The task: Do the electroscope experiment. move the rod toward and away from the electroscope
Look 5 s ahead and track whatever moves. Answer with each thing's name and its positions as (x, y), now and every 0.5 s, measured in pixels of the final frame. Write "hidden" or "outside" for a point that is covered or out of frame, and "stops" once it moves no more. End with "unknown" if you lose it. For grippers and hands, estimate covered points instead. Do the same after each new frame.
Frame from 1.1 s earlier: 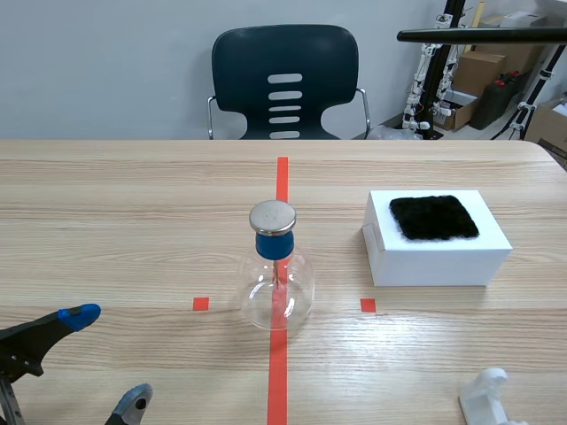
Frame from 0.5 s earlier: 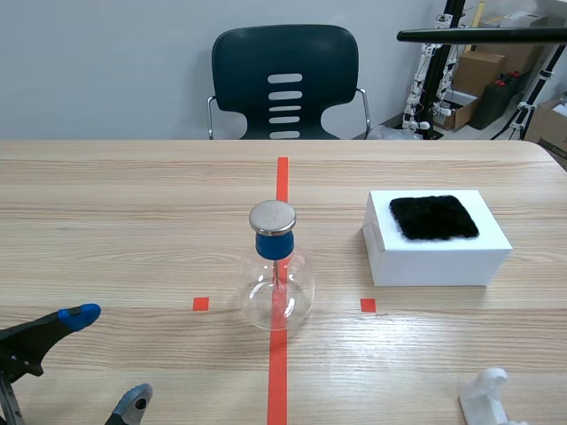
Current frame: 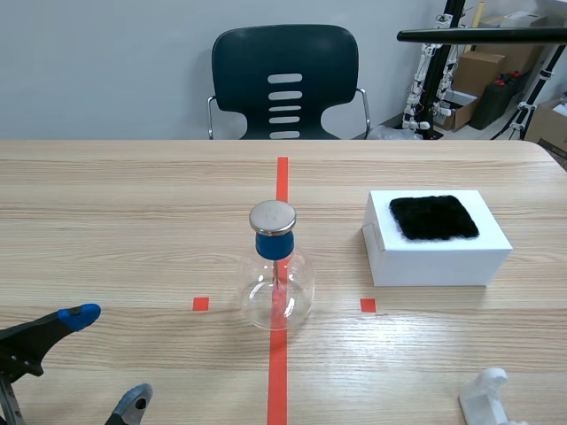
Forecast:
black rod: (485, 35) (460, 76) (435, 116) (414, 150) (411, 154) (457, 34) (524, 73) (528, 89) stops

